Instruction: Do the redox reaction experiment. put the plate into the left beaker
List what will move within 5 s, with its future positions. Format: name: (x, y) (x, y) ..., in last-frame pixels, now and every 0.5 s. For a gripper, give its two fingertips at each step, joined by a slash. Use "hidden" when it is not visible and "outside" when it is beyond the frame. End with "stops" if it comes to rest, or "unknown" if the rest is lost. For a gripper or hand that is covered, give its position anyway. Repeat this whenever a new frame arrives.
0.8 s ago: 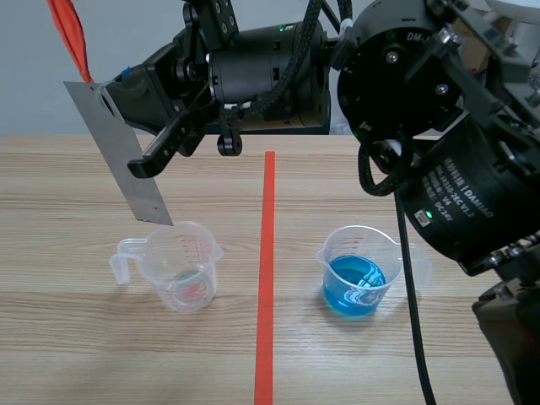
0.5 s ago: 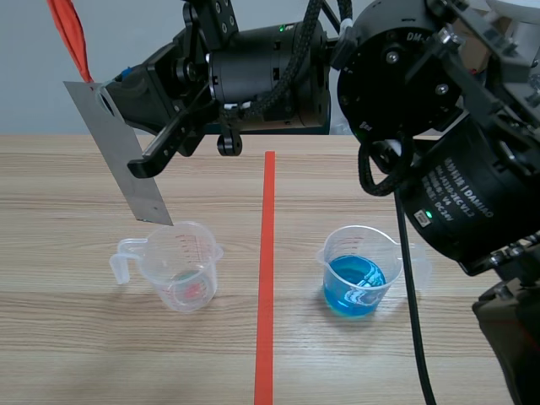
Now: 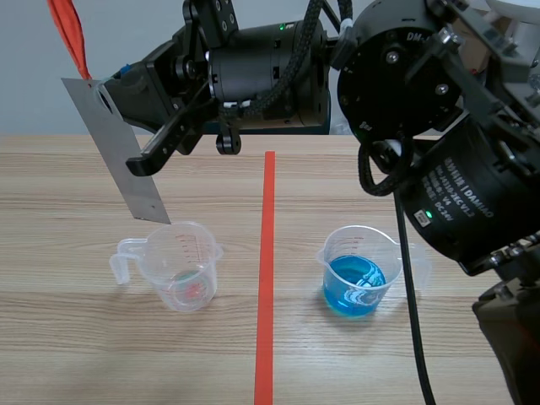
metal plate with red tag: (116, 146) (116, 146) (133, 166) (150, 187) (164, 216) (169, 240) (164, 259) (162, 264) stops
robot's right gripper: (110, 95)/(111, 95) (110, 95)/(111, 95) (126, 95)/(127, 94) (142, 123)/(143, 123) (159, 183)/(159, 183) (168, 221)/(169, 220) (160, 222)/(164, 214) (148, 243)/(185, 170) stops

